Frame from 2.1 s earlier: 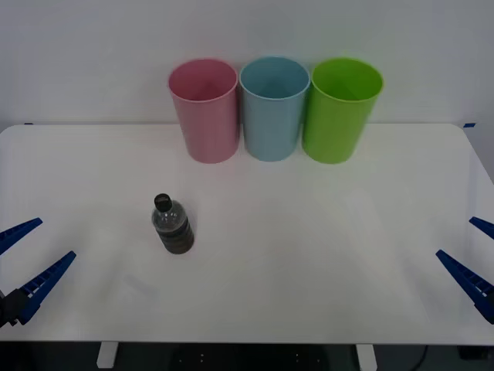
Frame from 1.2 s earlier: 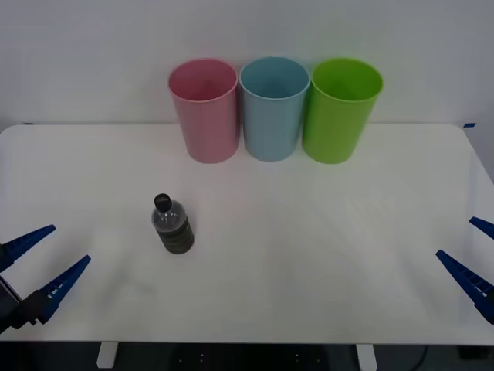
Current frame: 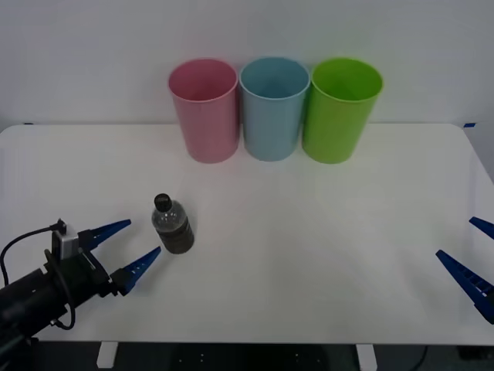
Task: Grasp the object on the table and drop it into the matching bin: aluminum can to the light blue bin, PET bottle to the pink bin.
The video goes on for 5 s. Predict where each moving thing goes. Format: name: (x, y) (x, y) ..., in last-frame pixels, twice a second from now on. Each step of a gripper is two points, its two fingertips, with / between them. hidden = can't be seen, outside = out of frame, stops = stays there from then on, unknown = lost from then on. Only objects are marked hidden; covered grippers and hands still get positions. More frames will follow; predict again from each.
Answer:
PET bottle with black cap: (173, 225) (173, 225) (173, 225) (173, 225) (172, 223) (156, 210) (128, 177) (119, 127) (123, 80) (158, 48) (177, 33)
robot's left gripper: (155, 247)/(127, 223) (171, 241)/(145, 215) (186, 234)/(158, 209) (195, 232)/(169, 207) (189, 224)/(180, 216) (171, 210)/(166, 205) (135, 176)/(129, 172) (119, 129)/(112, 127) (136, 74)/(129, 73) (175, 43)/(168, 42) (189, 29)/(182, 27)

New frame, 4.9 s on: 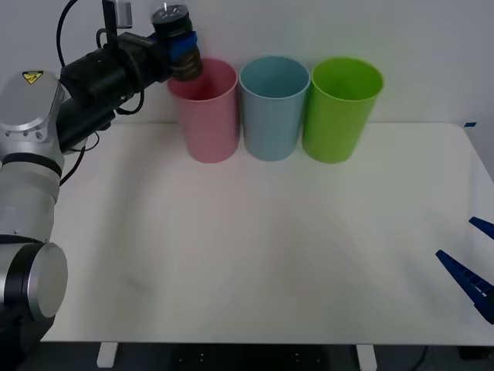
PET bottle with black cap: (176, 34) (185, 28) (193, 23) (199, 52) (204, 120) (203, 121) (208, 116) (210, 115) (211, 116) stops
robot's left gripper: (188, 31)/(181, 29) (200, 23)/(192, 22) (203, 22)/(195, 21) (217, 21)/(185, 18) (211, 27)/(173, 27) (177, 44)/(143, 44) (138, 78)/(106, 74) (92, 128)/(63, 116) (56, 182)/(26, 161) (35, 228)/(3, 198) (24, 260)/outside

